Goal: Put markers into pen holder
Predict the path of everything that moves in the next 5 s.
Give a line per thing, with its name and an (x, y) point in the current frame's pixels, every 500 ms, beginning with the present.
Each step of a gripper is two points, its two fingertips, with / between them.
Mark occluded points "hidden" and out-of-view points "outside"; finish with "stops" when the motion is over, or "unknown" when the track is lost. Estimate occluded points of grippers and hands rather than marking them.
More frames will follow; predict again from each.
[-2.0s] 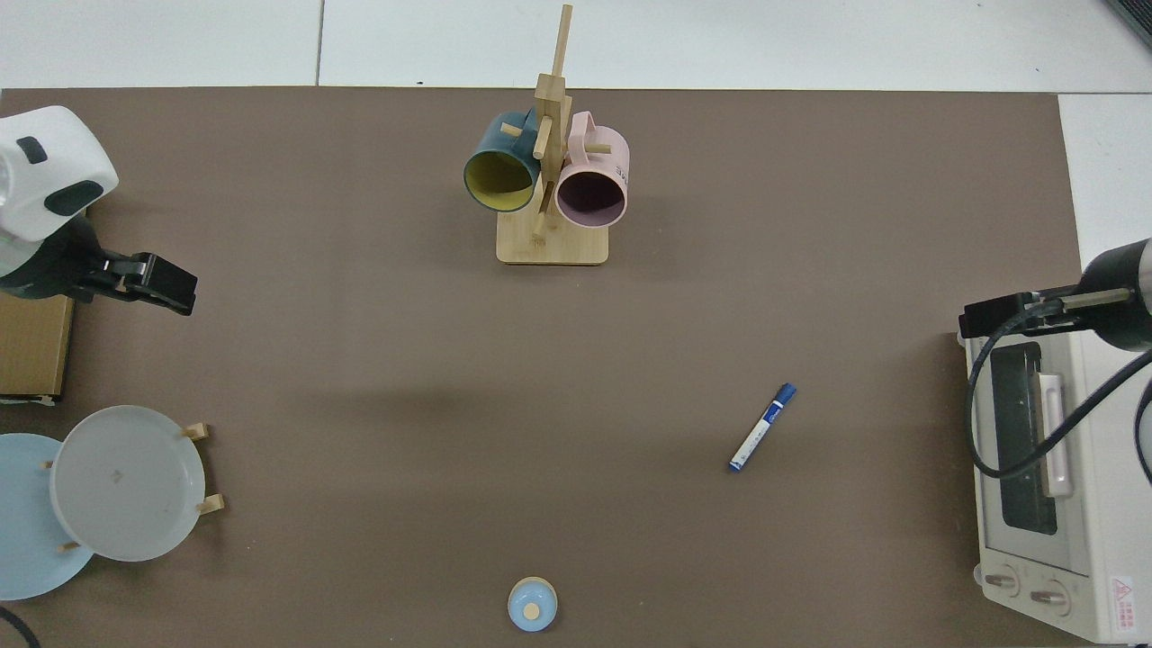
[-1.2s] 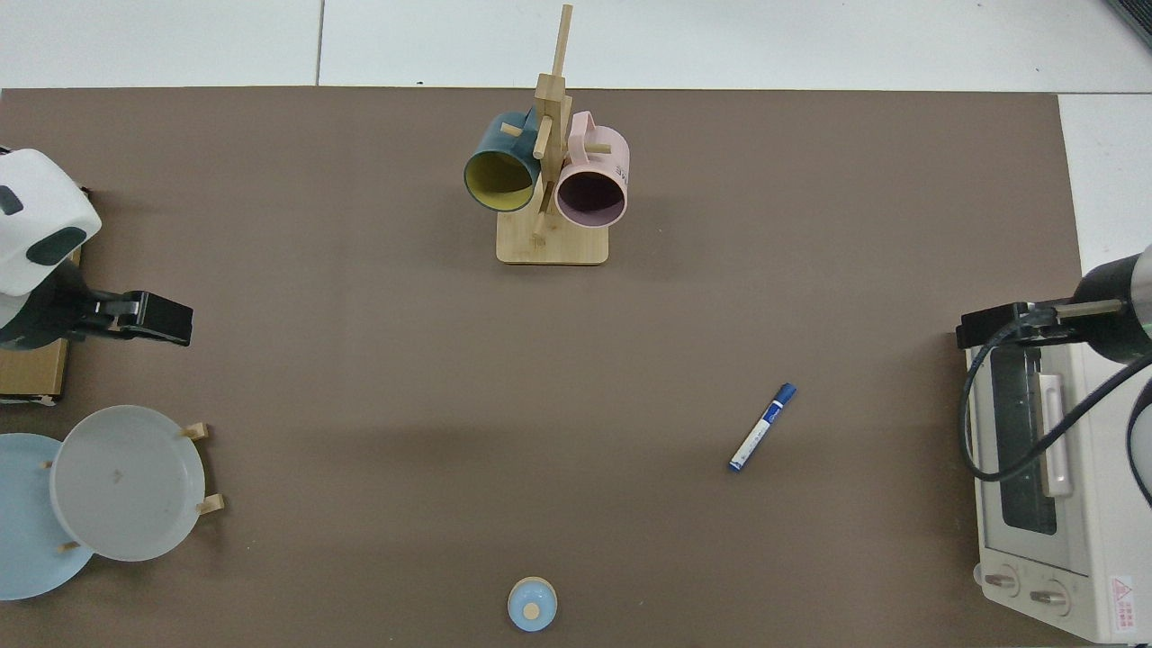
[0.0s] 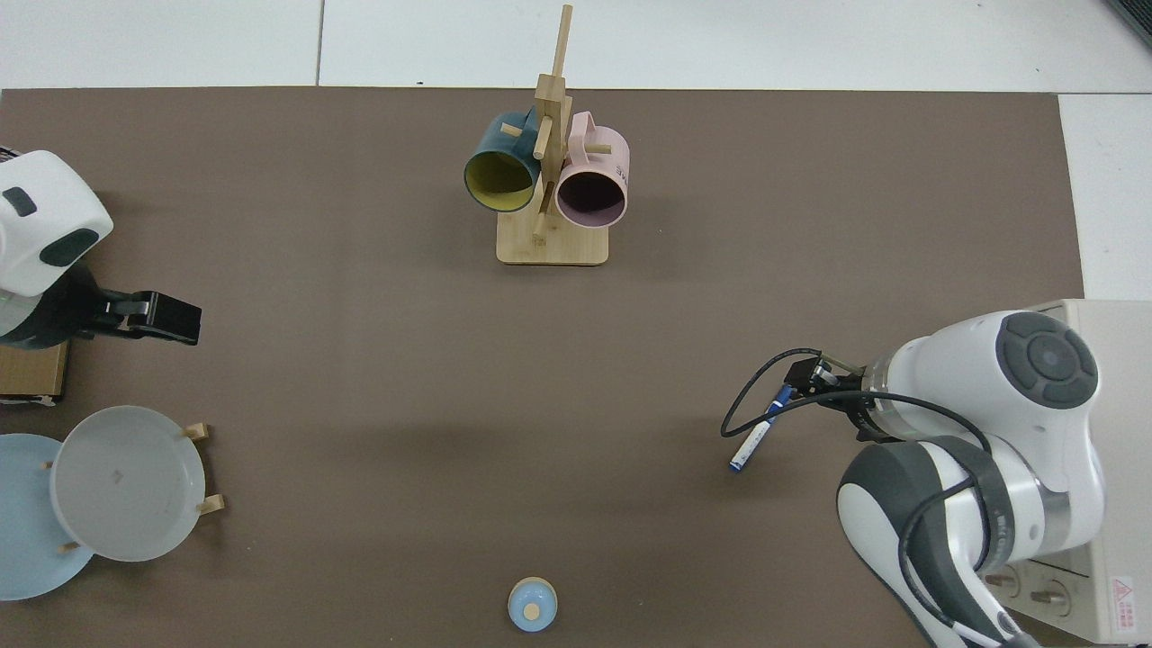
blue and white marker: (761, 427) (761, 427) (761, 427) (761, 427) (761, 427) (758, 423) (666, 409) (594, 382) (502, 370) (456, 369) (450, 369)
robot's left gripper: (192, 334)/(94, 330) (193, 334)/(96, 330) (198, 335)/(101, 330) (198, 336)/(101, 330) (198, 337)/(102, 328) (199, 342)/(103, 332) (224, 348)/(132, 337) (257, 365)/(185, 323) (321, 386)/(281, 307) (347, 383)/(348, 289) (396, 404)/(414, 314)
robot's right gripper: (858, 433)/(796, 395) (828, 427)/(775, 388) (814, 429)/(765, 389) (807, 429)/(764, 395) (783, 419)/(764, 405) (775, 410)/(766, 403) (702, 396)/(694, 387) (617, 382)/(613, 369) (524, 377)/(523, 363) (476, 382)/(477, 368) (475, 381)/(477, 366)

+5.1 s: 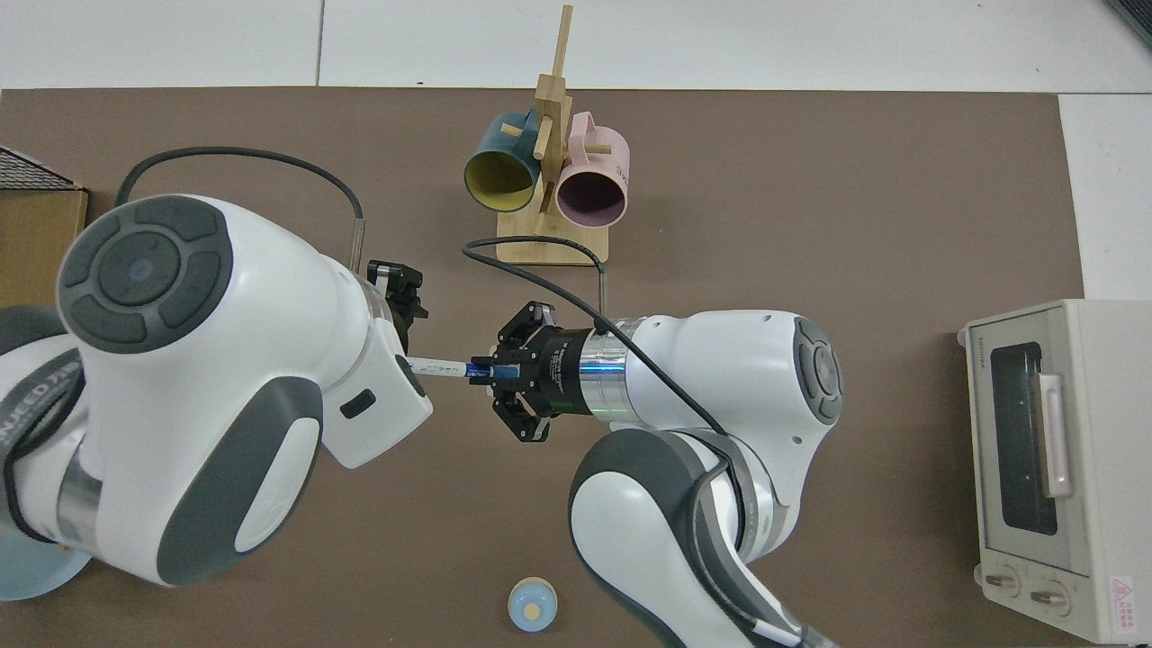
blue and white marker: (450, 369) (450, 367) (448, 367) (383, 360) (254, 340) (91, 321) (0, 313) hidden hidden hidden hidden
robot's left gripper: (400, 407)/(419, 317) (420, 389)/(430, 348) (423, 370)/(427, 354) (376, 370)/(379, 353) (221, 346)/(222, 329) (19, 338)/(17, 321) outside outside outside outside outside
robot's right gripper: (475, 381)/(477, 366) (477, 380)/(478, 365) (474, 387)/(476, 363) (557, 420)/(530, 342) (745, 388)/(680, 341) (887, 347)/(806, 340) (1000, 318)/(911, 330) (1027, 346)/(934, 357) (1045, 348)/(948, 353) stops

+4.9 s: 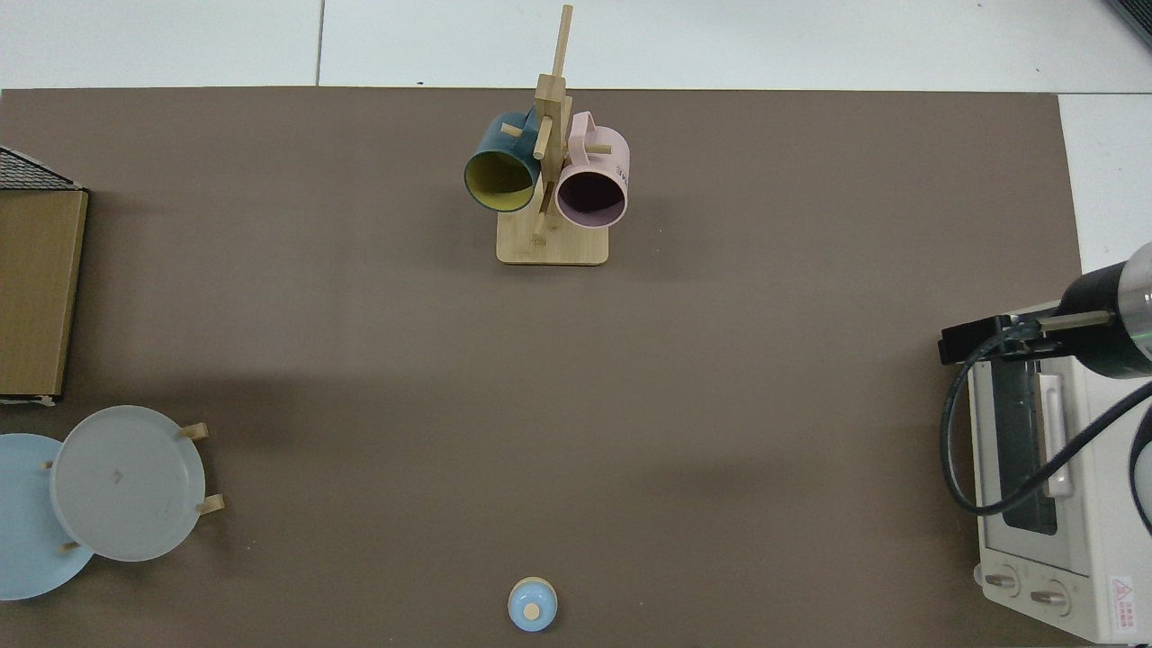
robot's left gripper: outside outside outside outside (62, 313)/(52, 233) (189, 323)/(135, 264) (224, 313)/(148, 281) (182, 316)/(100, 307) (189, 331)/(94, 328) (163, 311)/(59, 304) (176, 329)/(78, 324)

